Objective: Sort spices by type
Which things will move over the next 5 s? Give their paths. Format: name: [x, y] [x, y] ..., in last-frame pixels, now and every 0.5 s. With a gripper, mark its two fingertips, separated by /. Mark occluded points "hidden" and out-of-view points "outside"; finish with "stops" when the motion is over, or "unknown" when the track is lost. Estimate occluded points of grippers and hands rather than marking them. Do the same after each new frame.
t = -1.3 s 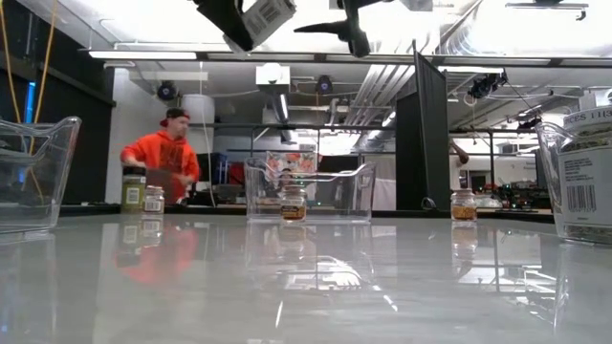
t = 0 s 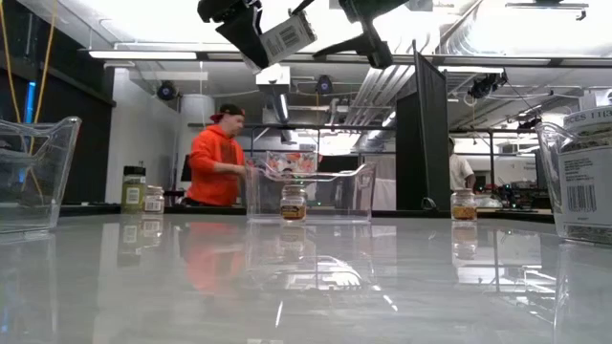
white-labeled bagel seasoning jar: [280, 42] [302, 43] [324, 44] [346, 45] hidden hidden hidden hidden hidden hidden hidden
robot's left gripper: [270, 60]/[267, 64] [277, 55]/[275, 56] [276, 52]/[273, 52] [226, 17]/[224, 3] outside outside outside outside outside outside outside
robot's right gripper: [294, 20]/[314, 58] [290, 11]/[307, 50] [293, 17]/[305, 44] [348, 22]/[360, 45] outside outside outside outside outside outside outside

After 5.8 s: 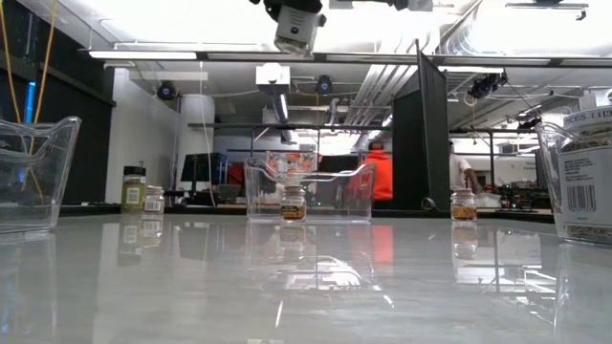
white-labeled bagel seasoning jar: [299, 26] [305, 34] [305, 36] [305, 36] [305, 37] [306, 37] [356, 43] [561, 24] hidden hidden hidden
white-labeled bagel seasoning jar: [591, 175] [591, 175] [591, 175] [591, 175] [591, 175] [591, 175] [591, 175] [591, 175] [591, 175] [579, 177] [579, 177]
robot's left gripper: [324, 22]/[320, 14] [329, 30]/[326, 22] [329, 32]/[326, 24] [328, 33]/[326, 26] [328, 34]/[326, 27] [330, 33]/[326, 23] [275, 43]/[269, 31] [255, 41]/[257, 15] stops
robot's right gripper: outside outside/[322, 7] outside outside outside outside [346, 5]/[349, 19] outside/[533, 7] outside outside outside

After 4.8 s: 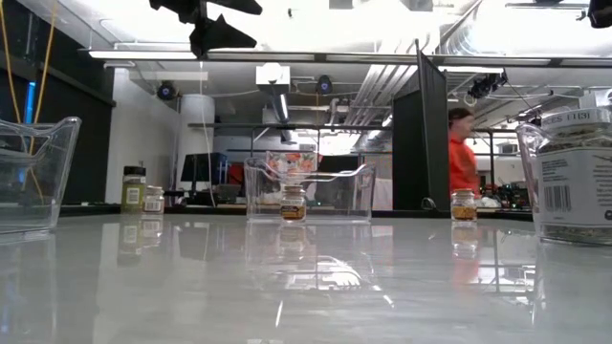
white-labeled bagel seasoning jar: [579, 177] [579, 177] [579, 177] [576, 177] [575, 177] [573, 177] [567, 176] [561, 176] stops
robot's left gripper: [257, 43]/[261, 14] [256, 44]/[261, 15] [256, 44]/[261, 16] [256, 43]/[261, 16] [256, 43]/[261, 16] [256, 43]/[261, 16] [256, 43]/[261, 16] [256, 44]/[261, 16] [254, 48]/[258, 22] [250, 54]/[254, 27] [247, 42]/[244, 1]
robot's right gripper: outside outside outside outside outside outside [580, 148]/[580, 148] [539, 150]/[539, 150] [541, 78]/[541, 78] [468, 46]/[468, 46] [484, 44]/[484, 44]

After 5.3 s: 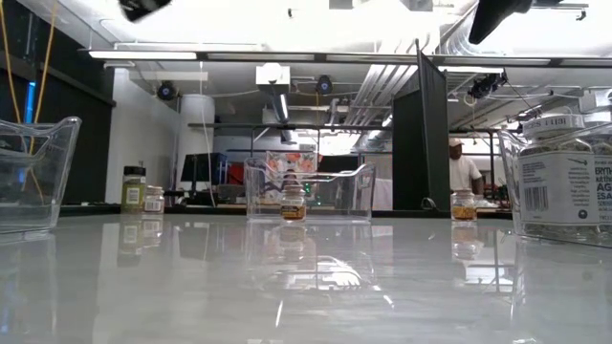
white-labeled bagel seasoning jar: hidden hidden hidden hidden [205, 164] [320, 179] [320, 179] [320, 179] [335, 177] [359, 173] [483, 33]
robot's left gripper: outside outside outside outside [250, 92]/[250, 92] [332, 71]/[332, 71] outside outside outside outside outside
robot's right gripper: [474, 45]/[474, 45] [463, 55]/[463, 55] [465, 55]/[465, 55] [470, 55]/[470, 55] [471, 55]/[471, 55] [438, 35]/[438, 35] [333, 16]/[332, 37] [343, 98]/[306, 113] [340, 163]/[303, 168] [365, 150]/[341, 157] [484, 11]/[474, 30]

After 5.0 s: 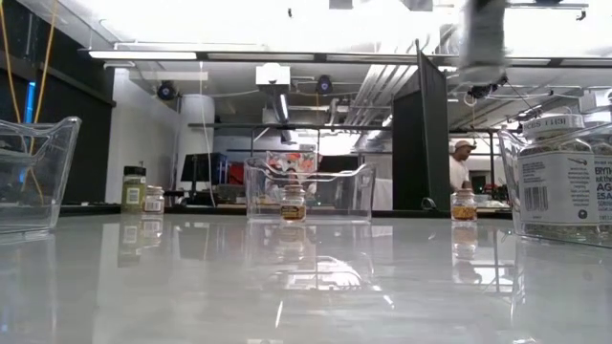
white-labeled bagel seasoning jar: [558, 178] [558, 178] [552, 178] [547, 179] [544, 179] [542, 179] [539, 179] stops
white-labeled bagel seasoning jar: [483, 33] [571, 78] [594, 103] [580, 106] [576, 118] [575, 140] [574, 161] [576, 168] [579, 175] [580, 176] [575, 176]
robot's right gripper: [484, 11]/[474, 30] outside/[610, 66] [594, 91]/[563, 102] outside/[578, 101] [607, 91]/[570, 102] [604, 131]/[569, 139] [580, 147]/[549, 150] [584, 145]/[541, 149] [554, 55]/[520, 72] outside [602, 155]/[602, 155]

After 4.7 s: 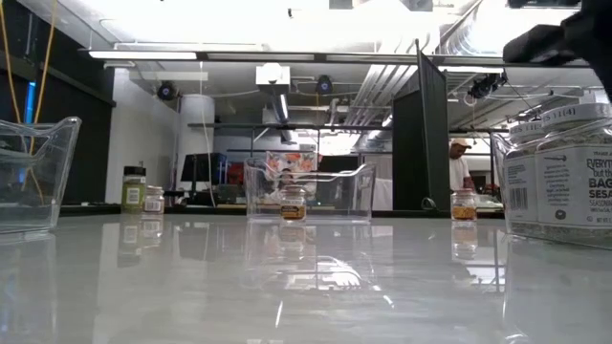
white-labeled bagel seasoning jar: [580, 176] [571, 177] stops
small orange-labeled spice jar: [464, 205] [464, 205] [464, 205] [464, 205] [464, 205] [464, 205] [466, 205] [455, 189] [411, 163] [363, 152] [363, 156]
robot's left gripper: outside outside outside [215, 3]/outside [239, 5]/outside [259, 57]/[271, 45] [239, 86]/[251, 74] [239, 87]/[250, 75] [235, 90]/[247, 78] [228, 87]/[239, 74] [228, 86]/[238, 73]
robot's right gripper: outside [563, 155]/[563, 155] [576, 64]/[576, 64] [453, 101]/[456, 102] [439, 161]/[471, 166] [445, 189]/[478, 189] [450, 211]/[481, 208] [459, 210]/[478, 206] [375, 131]/[389, 135] [341, 151]/[353, 154] [350, 155]/[361, 156]

